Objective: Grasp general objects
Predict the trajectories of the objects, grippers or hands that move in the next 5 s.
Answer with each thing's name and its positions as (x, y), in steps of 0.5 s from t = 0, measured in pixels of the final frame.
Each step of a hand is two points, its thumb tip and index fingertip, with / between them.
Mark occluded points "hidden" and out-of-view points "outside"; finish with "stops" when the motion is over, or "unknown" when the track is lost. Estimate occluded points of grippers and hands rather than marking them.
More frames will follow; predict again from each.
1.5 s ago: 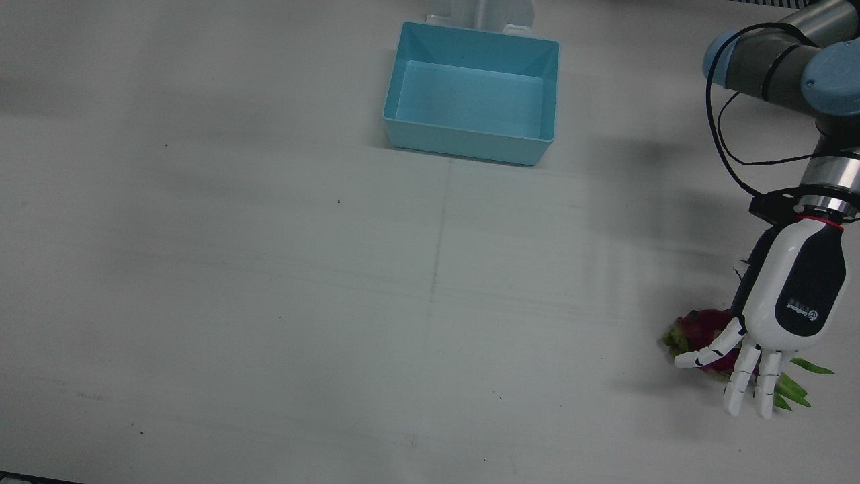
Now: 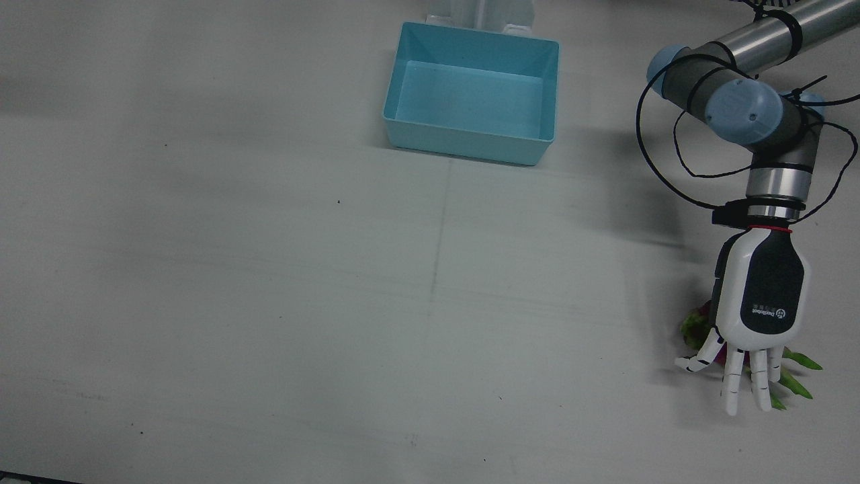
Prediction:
red dragon fruit with green leaves: (738, 343) (733, 345) (733, 346) (735, 346) (736, 345) (736, 344) (741, 341) (748, 337) (724, 304) (666, 240) (609, 176)
white five-fingered robot hand: (677, 362)/(731, 413) (681, 364)/(736, 420) (683, 365)/(737, 422) (685, 366)/(739, 423) (687, 367)/(740, 425) (689, 368)/(741, 426) (697, 361)/(735, 405) (707, 351)/(726, 376) (689, 308)/(693, 325) (640, 230)/(634, 248) (591, 152)/(575, 171)

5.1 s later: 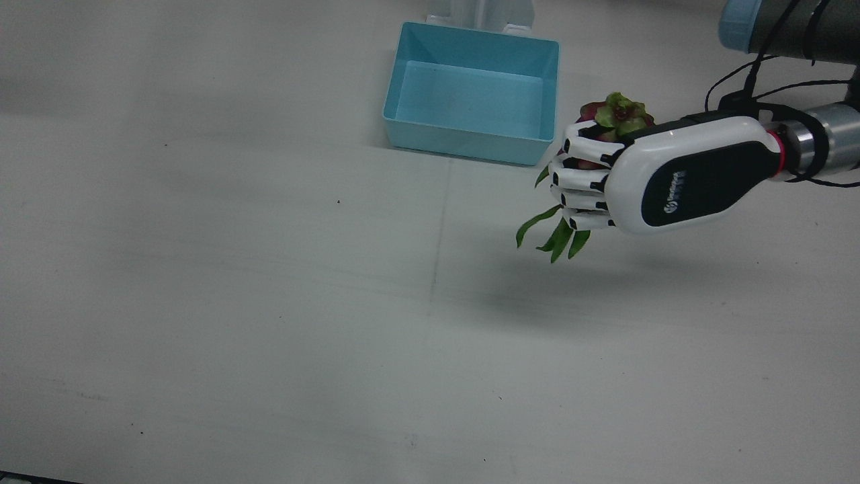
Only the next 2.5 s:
red dragon fruit with green leaves: (594, 160) (552, 104) (509, 48) (488, 20) (499, 36) (518, 63)
white five-fingered robot hand: (579, 132)/(560, 152) (536, 80)/(517, 93) (492, 28)/(475, 34) (467, 1)/(443, 3) (489, 32)/(448, 58) (530, 88)/(473, 156)

